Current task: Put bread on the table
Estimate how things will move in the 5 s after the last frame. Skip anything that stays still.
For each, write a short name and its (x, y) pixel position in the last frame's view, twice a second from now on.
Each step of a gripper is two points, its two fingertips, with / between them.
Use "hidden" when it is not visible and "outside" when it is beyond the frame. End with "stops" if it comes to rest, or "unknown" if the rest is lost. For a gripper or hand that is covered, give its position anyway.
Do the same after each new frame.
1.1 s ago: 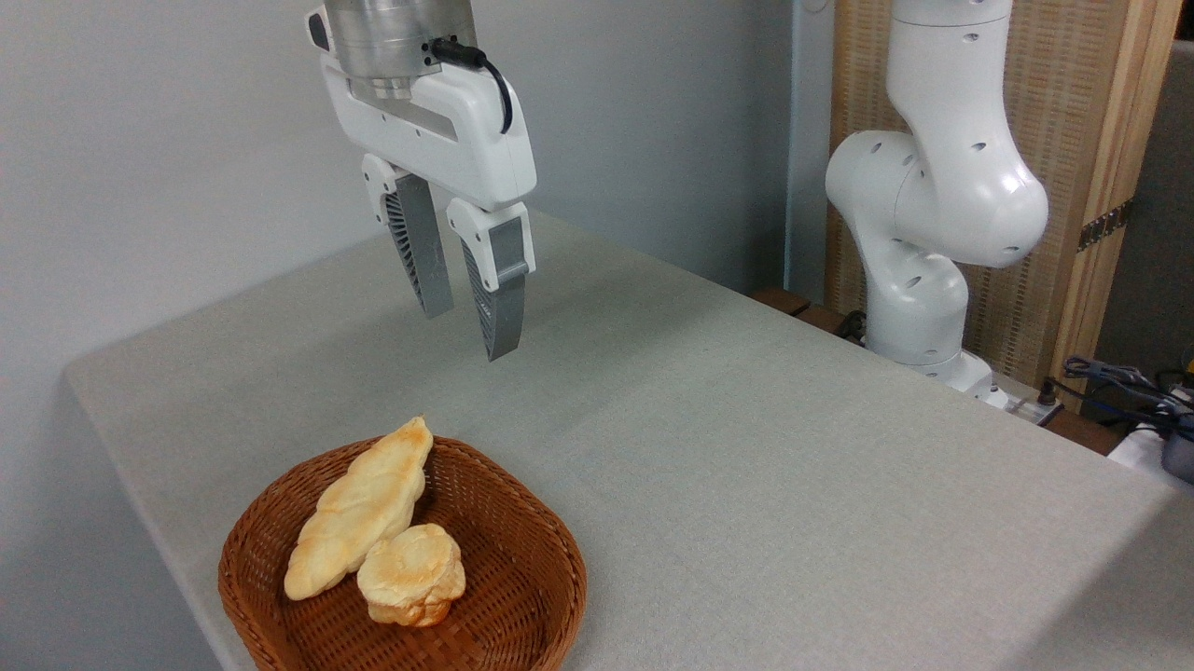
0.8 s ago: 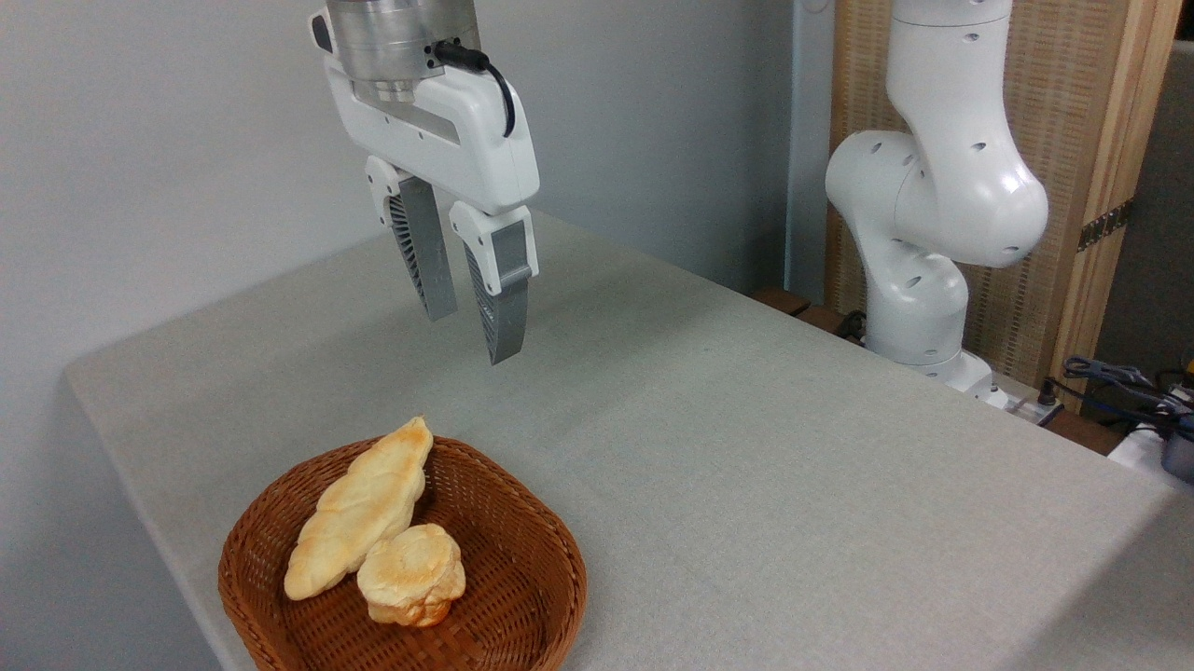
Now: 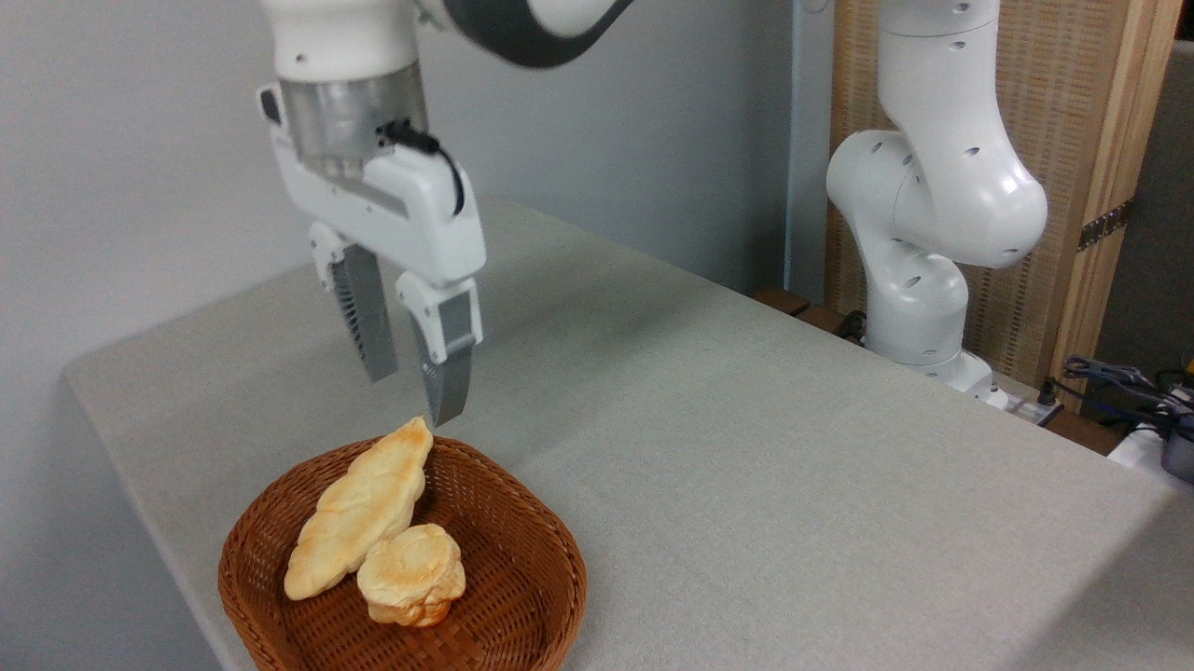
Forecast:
long bread loaf: (362, 509) (362, 509) (362, 509) (361, 510) (359, 511) (380, 482) (434, 406) (488, 330) (566, 340) (627, 419) (641, 453)
robot gripper: (382, 376)/(446, 419) (341, 434)/(420, 470) (330, 466)/(410, 501) (332, 496)/(410, 525) (335, 496)/(407, 526) (360, 465)/(424, 494) (422, 387)/(472, 415) (483, 309)/(520, 336) (511, 274)/(552, 308) (495, 264)/(545, 306) (475, 266)/(528, 308)

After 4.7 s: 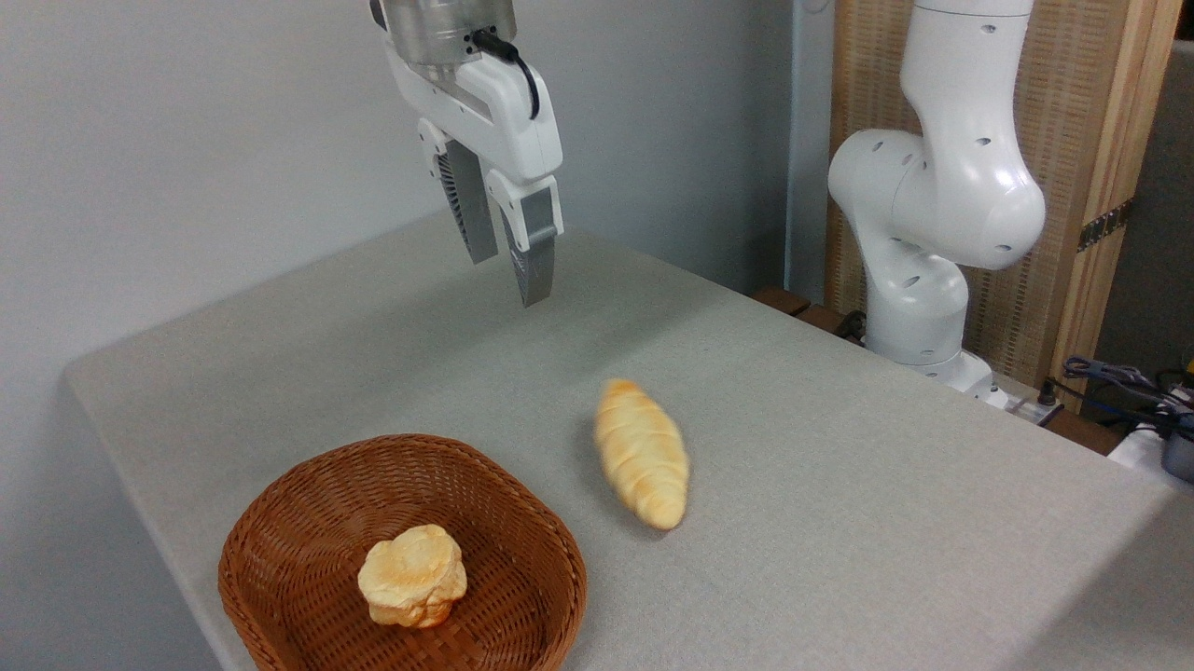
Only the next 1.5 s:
robot gripper: (483, 259)/(535, 302) (469, 270)/(522, 312) (455, 281)/(509, 322) (440, 293)/(496, 332)

